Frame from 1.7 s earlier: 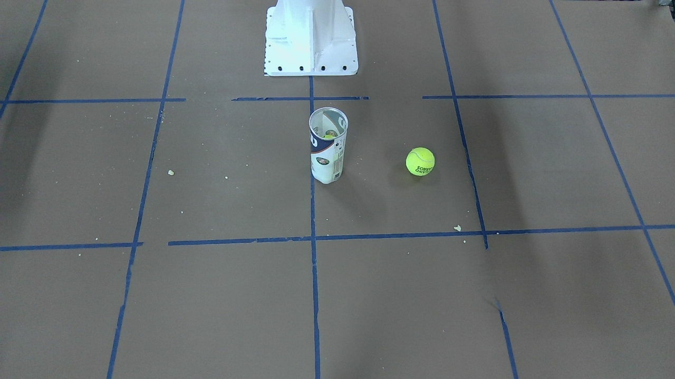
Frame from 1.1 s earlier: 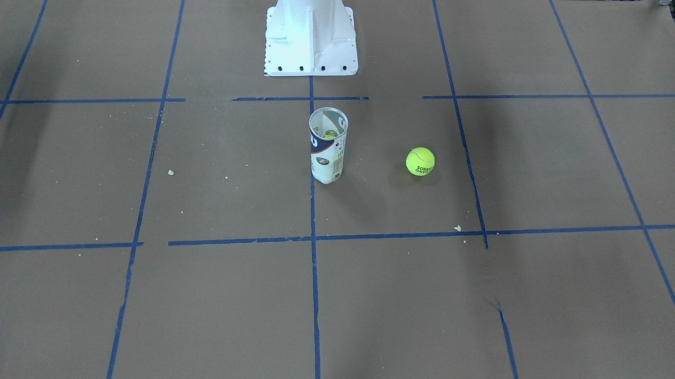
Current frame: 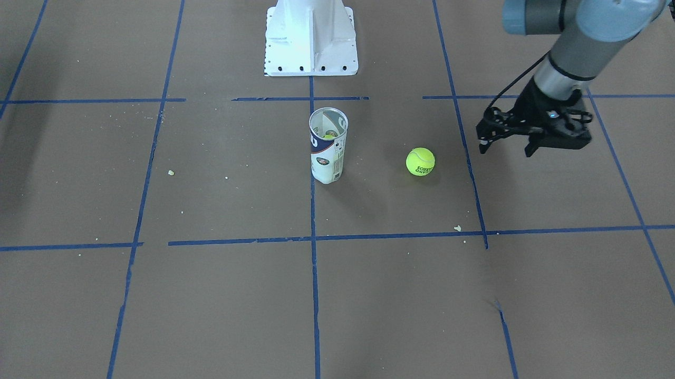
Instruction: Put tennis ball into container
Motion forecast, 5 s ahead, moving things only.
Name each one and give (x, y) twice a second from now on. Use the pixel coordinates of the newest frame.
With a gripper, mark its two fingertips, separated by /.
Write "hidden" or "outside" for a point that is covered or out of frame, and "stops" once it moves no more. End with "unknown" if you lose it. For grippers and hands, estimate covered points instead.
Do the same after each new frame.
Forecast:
yellow tennis ball: (420, 161) (420, 161) (420, 161) (420, 161) (420, 161) (420, 161) (420, 161) (425, 144) (435, 111) (414, 85) (369, 82)
robot's left gripper: (526, 154)/(484, 151) (458, 155)/(420, 154) (448, 161)/(412, 161) (446, 163)/(411, 163) (442, 165)/(407, 165) (440, 164)/(406, 164) (439, 164)/(406, 163) (431, 159)/(408, 158) (452, 125)/(424, 125) (437, 79)/(405, 79) (375, 85)/(344, 87)

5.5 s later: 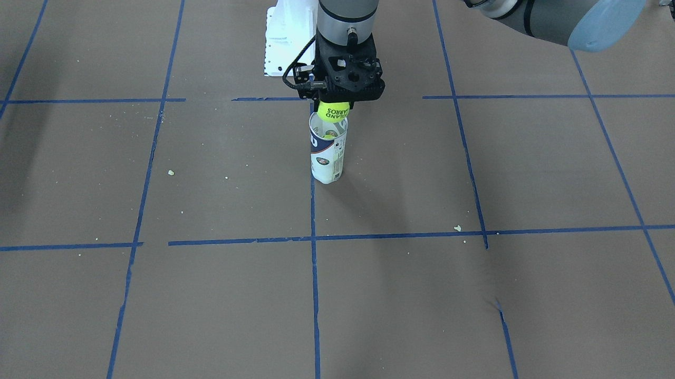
yellow tennis ball: (333, 106) (331, 118) (329, 125) (328, 132) stops
robot's left gripper: (348, 109)/(318, 111) (345, 119)/(315, 122) (355, 115)/(312, 118) (362, 103)/(316, 103) (429, 128)/(382, 123) (599, 162)/(545, 156) outside outside outside stops

